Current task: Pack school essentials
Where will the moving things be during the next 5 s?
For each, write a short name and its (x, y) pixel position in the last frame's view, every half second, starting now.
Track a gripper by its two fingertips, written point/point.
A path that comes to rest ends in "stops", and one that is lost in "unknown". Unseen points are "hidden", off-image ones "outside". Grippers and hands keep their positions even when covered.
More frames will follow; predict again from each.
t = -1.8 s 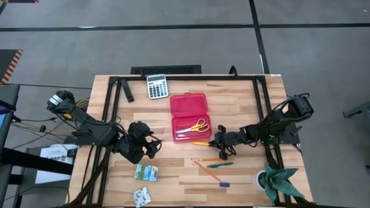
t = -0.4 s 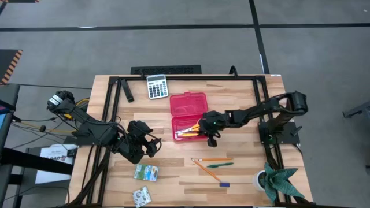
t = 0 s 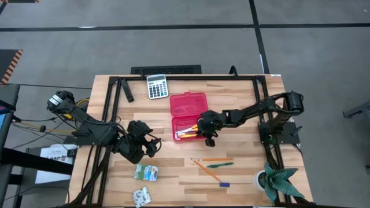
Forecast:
orange pencil: (215, 159) (215, 159) (215, 160) (215, 160) (215, 161) (215, 161) (215, 162) (212, 158) (211, 148) stops
orange pencil: (206, 170) (206, 170) (206, 170) (206, 170) (206, 170) (206, 170) (206, 170) (203, 185) (203, 192) stops
robot's left gripper: (153, 130)/(161, 139) (153, 130)/(161, 139) (153, 130)/(161, 138) (153, 130)/(161, 138) (153, 128)/(161, 135) (153, 126)/(161, 134) (153, 126)/(161, 133) (153, 126)/(161, 133) (153, 124)/(162, 131) stops
robot's right gripper: (196, 136)/(196, 134) (206, 141)/(205, 136) (226, 159)/(225, 153) (230, 158)/(229, 153) (228, 161)/(228, 156) (227, 165)/(226, 160) (226, 163)/(226, 159) (224, 158)/(224, 158) (219, 146)/(219, 146) (220, 149)/(221, 147) (222, 150)/(224, 144)

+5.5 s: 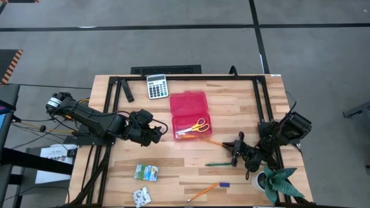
yellow marker: (193, 136) (194, 114) (190, 113) stops
pink pencil case: (191, 116) (190, 105) stops
yellow-handled scissors: (195, 128) (197, 115) stops
orange pencil: (215, 143) (215, 144) (207, 144) (203, 125) (198, 116) (194, 113) (193, 110) stops
robot's right gripper: (224, 145)/(224, 144) (223, 150)/(223, 149) (216, 146)/(216, 146) (210, 126)/(210, 126) (206, 115)/(206, 115) (200, 110)/(200, 109) (201, 110)/(200, 104) (222, 141)/(220, 136) (229, 162)/(227, 156) (226, 169)/(224, 163) (225, 162)/(225, 160)

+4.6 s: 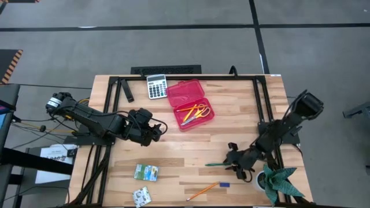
green pen: (219, 165) (219, 164) (218, 157) (217, 154) (217, 154) (217, 154) (217, 154) (215, 148) (209, 134) (202, 120) (195, 114)
robot's right gripper: (225, 170)/(224, 163) (225, 162)/(225, 161) (219, 150)/(219, 149) (217, 144)/(217, 143) (226, 158)/(226, 152) (224, 158)/(224, 152) (225, 154)/(225, 153) (222, 150)/(222, 149) (215, 135)/(215, 134) (206, 115)/(206, 114) (194, 108)/(194, 107)

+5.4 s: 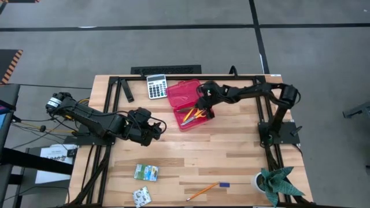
orange pencil: (203, 191) (203, 191) (203, 191) (203, 191) (203, 191) (203, 191) (200, 181) (198, 170) (196, 162) stops
robot's right gripper: (195, 108)/(194, 106) (197, 107)/(196, 101) (220, 131)/(216, 125) (224, 165)/(220, 159) (219, 184)/(214, 176) (212, 190)/(208, 182) (206, 177)/(205, 176) (200, 155)/(199, 155) (202, 133)/(201, 133) (211, 147)/(211, 147) (220, 162)/(218, 158)

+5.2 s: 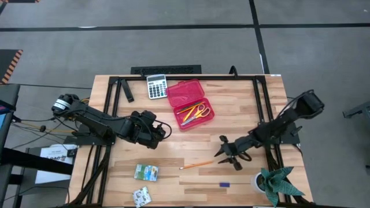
orange pencil: (197, 165) (197, 165) (197, 165) (198, 163) (200, 159) (200, 159) (200, 159) (200, 157) (200, 151) (200, 136) (198, 115)
robot's right gripper: (218, 164)/(215, 157) (210, 168)/(207, 162) (206, 162)/(205, 159) (206, 158)/(206, 158) (207, 156)/(207, 155) (213, 160)/(212, 155) (212, 159)/(211, 154) (212, 157)/(212, 157) (212, 154)/(212, 154) (212, 134)/(212, 134) (208, 114)/(208, 113)

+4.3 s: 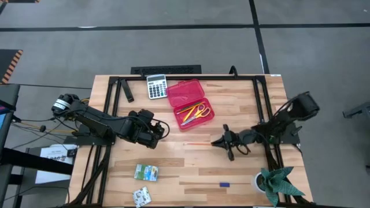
orange pencil: (201, 144) (199, 123) (196, 112) (193, 109) stops
robot's left gripper: (150, 116)/(160, 121) (150, 115)/(160, 120) (149, 114)/(159, 119) (149, 113)/(159, 119) (149, 116)/(159, 122) (144, 144)/(152, 153) (131, 165)/(140, 170) (133, 171)/(142, 176) (137, 172)/(146, 177) (142, 171)/(150, 175) (138, 175)/(146, 179)
robot's right gripper: (211, 144)/(211, 144) (211, 122)/(211, 121) (203, 109)/(203, 108) (200, 108)/(199, 106) (203, 110)/(202, 105) (221, 136)/(219, 132) (198, 143)/(198, 139) (180, 159)/(181, 155) (162, 170)/(164, 165) (158, 174)/(159, 169) (161, 171)/(163, 166)

